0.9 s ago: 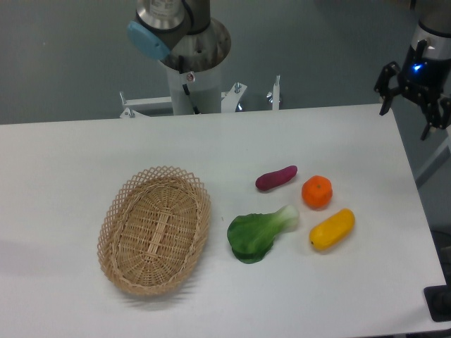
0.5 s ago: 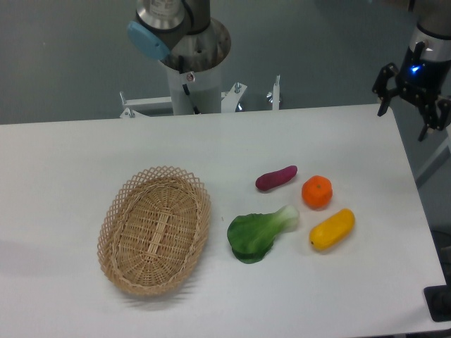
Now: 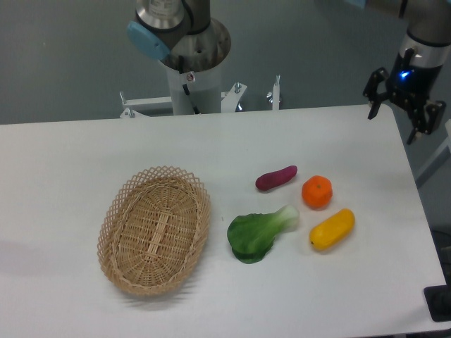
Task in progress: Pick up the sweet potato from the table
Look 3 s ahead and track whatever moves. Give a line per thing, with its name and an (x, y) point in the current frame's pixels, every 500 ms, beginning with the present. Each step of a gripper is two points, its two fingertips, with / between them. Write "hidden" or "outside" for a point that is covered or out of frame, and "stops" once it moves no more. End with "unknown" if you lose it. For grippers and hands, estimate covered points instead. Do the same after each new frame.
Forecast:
purple sweet potato: (276, 178) (276, 178) (276, 178) (276, 178) (276, 178) (277, 180) (286, 180)
gripper: (411, 139)/(374, 116) (373, 158)/(342, 137) (330, 175)/(301, 154) (303, 180)/(281, 155) (295, 182)/(275, 157) (291, 180)/(283, 169) (296, 177)/(293, 173)

